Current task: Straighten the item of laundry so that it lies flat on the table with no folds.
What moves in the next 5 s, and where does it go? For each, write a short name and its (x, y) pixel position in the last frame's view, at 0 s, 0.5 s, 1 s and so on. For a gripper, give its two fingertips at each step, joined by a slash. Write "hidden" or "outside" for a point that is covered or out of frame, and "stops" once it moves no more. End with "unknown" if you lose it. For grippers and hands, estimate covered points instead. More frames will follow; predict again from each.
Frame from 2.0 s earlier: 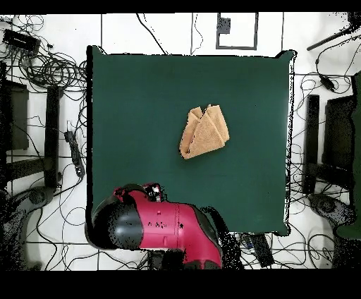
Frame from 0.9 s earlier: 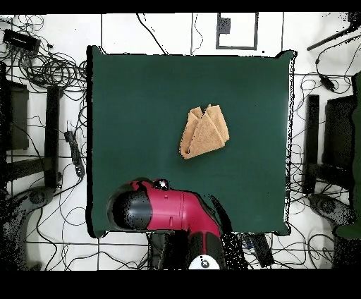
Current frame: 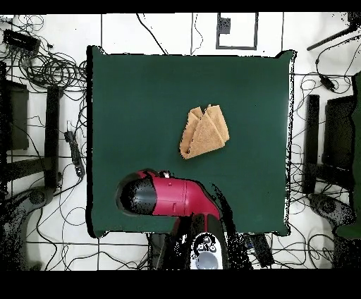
gripper: (151, 178)/(163, 177) (157, 163)/(169, 162) (167, 147)/(179, 147) (177, 134)/(189, 135) (182, 127)/(194, 128) (186, 120)/(199, 121) (189, 113)/(201, 114) (190, 107)/(202, 108) (193, 100)/(205, 101) (193, 98)/(205, 99) (187, 97)/(198, 98)

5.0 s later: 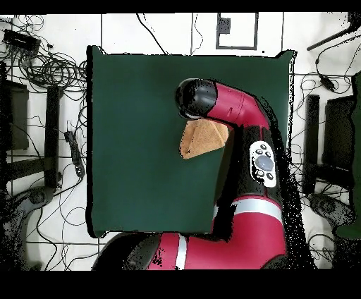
gripper: (187, 97)/(199, 98) (185, 95)/(196, 97) (186, 95)/(198, 97) (190, 95)/(202, 96) (193, 100)/(205, 100) (194, 99)/(205, 100) (191, 97)/(203, 97) (186, 101)/(197, 102) (183, 107)/(194, 107) (179, 111)/(190, 110) (178, 113)/(189, 112)

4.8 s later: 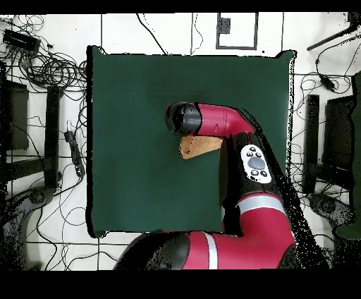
orange towel: (204, 131) (204, 131) (204, 131) (204, 131) (204, 131) (204, 131) (204, 130) (204, 130) (202, 130) (195, 128) (185, 126)
gripper: (177, 111)/(188, 111) (179, 114)/(190, 113) (182, 121)/(193, 120) (183, 122)/(194, 121) (182, 123)/(193, 121) (185, 121)/(192, 120) (191, 120)/(191, 120) (191, 120)/(191, 120) (189, 120)/(189, 120) (179, 120)/(179, 120) (160, 122)/(160, 122)

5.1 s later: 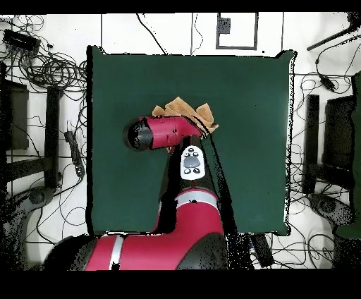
orange towel: (183, 125) (179, 125) (176, 125) (162, 125) (154, 126) stops
gripper: (157, 122)/(157, 122) (152, 125)/(152, 125) (147, 125)/(147, 125) (129, 125)/(129, 125) (121, 127)/(126, 126) (120, 128)/(131, 126) (121, 126)/(132, 124) (123, 111)/(134, 109) (124, 93)/(136, 91) (140, 84)/(152, 83) (153, 81)/(166, 80)

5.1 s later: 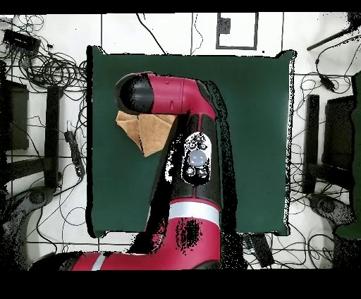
gripper: (154, 81)/(166, 80) (157, 84)/(168, 83) (161, 93)/(172, 92) (158, 101)/(168, 100) (151, 101)/(162, 100) (150, 95)/(161, 94) (152, 92)/(163, 91) (152, 93)/(163, 92) (150, 93)/(161, 92) (144, 91)/(155, 90) (142, 91)/(153, 90)

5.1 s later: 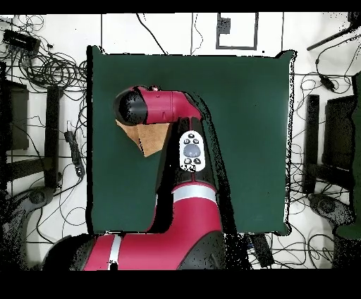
gripper: (142, 91)/(153, 90) (142, 94)/(153, 93) (142, 96)/(153, 95) (143, 97)/(154, 95) (145, 98)/(156, 96) (147, 101)/(157, 99) (149, 101)/(159, 99) (150, 104)/(160, 101) (150, 107)/(160, 104) (152, 110)/(162, 108) (152, 109)/(163, 107)

